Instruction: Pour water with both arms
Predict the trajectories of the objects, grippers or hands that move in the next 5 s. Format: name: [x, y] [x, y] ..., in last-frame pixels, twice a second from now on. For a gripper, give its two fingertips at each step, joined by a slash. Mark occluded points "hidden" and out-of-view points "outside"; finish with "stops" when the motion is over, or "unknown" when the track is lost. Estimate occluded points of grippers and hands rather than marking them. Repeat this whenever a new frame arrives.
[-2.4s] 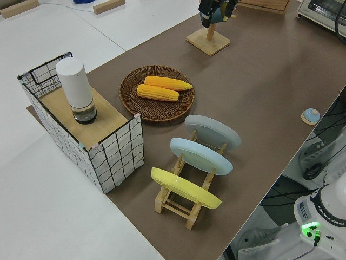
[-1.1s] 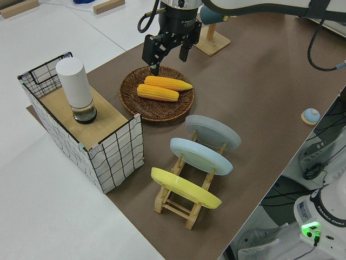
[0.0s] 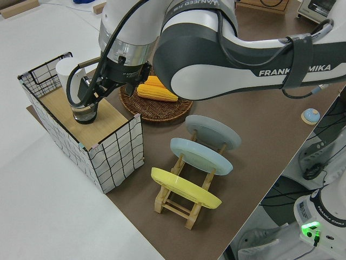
white and clear water bottle: [77, 90] [77, 90] [76, 90] [76, 89] [75, 89] [76, 72] [78, 52] [91, 38] [114, 30] [155, 31] [196, 33]
pink mug: hidden hidden hidden hidden hidden hidden [263, 24] hidden hidden hidden [241, 78]
robot's left gripper: [124, 92]/[91, 108] [98, 77]/[66, 94] [92, 86]/[63, 104] [89, 85]/[61, 103] [83, 86]/[65, 98] [79, 80]/[61, 94] [84, 52]/[66, 66] [104, 31]/[89, 45] [132, 23]/[118, 37] [168, 19]/[157, 31] [200, 30]/[191, 41]
robot's right gripper: outside/[227, 3] outside outside outside outside outside [267, 17]/[267, 17] [267, 35]/[266, 35] [264, 52]/[263, 52] [257, 66]/[256, 67] [251, 74]/[250, 74]

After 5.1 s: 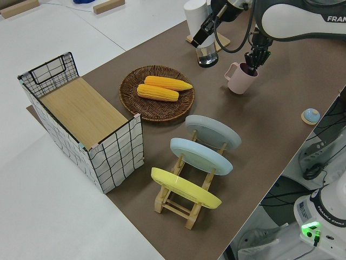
white and clear water bottle: [201, 33] [216, 47] [226, 54] [233, 57] [241, 60] [250, 65] [259, 70] [267, 74] [266, 78] [266, 81] [264, 82]
robot's left gripper: [204, 33]/[194, 44] [223, 53]/[215, 62] [229, 55]/[221, 65] [232, 58]/[223, 67] [247, 62]/[238, 70] [260, 64]/[251, 71] [267, 69]/[258, 76] [269, 76]/[260, 83] [269, 82]/[260, 89] stops
robot's right gripper: [251, 74]/[250, 74] [251, 74]/[247, 75] [256, 63]/[243, 65] [269, 28]/[255, 26] outside outside outside outside outside outside outside

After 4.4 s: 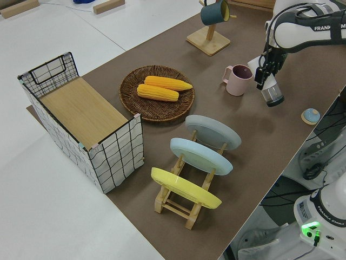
white and clear water bottle: [266, 81] [264, 82] [262, 82] [262, 81] [262, 81] [258, 80] [254, 80] [251, 79] [209, 71] [175, 52] [144, 29]
robot's left gripper: [268, 82]/[259, 88] [267, 83]/[258, 89] [265, 83]/[257, 90] [265, 81]/[256, 89] [264, 80]/[256, 87] [260, 75]/[251, 82] [260, 79]/[252, 86] [240, 80]/[233, 89] [201, 68]/[193, 79] [165, 42]/[157, 53] [131, 17]/[120, 29]

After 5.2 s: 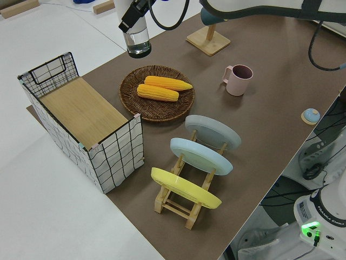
white and clear water bottle: [131, 19] [113, 39] [94, 58] [76, 76] [78, 83] [80, 89] stops
robot's left gripper: [117, 22]/[106, 34] [91, 39]/[76, 52] [82, 55]/[64, 68] [83, 75]/[66, 88] [86, 81]/[69, 94] [87, 85]/[70, 98] [92, 87]/[66, 107] [90, 81]/[65, 103] [100, 77]/[74, 97] [118, 82]/[91, 101] [144, 83]/[120, 103]

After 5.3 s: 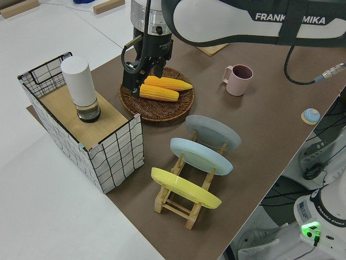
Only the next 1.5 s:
robot's left gripper: [156, 76]/[134, 96] [172, 62]/[151, 78] [194, 49]/[173, 62] [220, 29]/[199, 37]

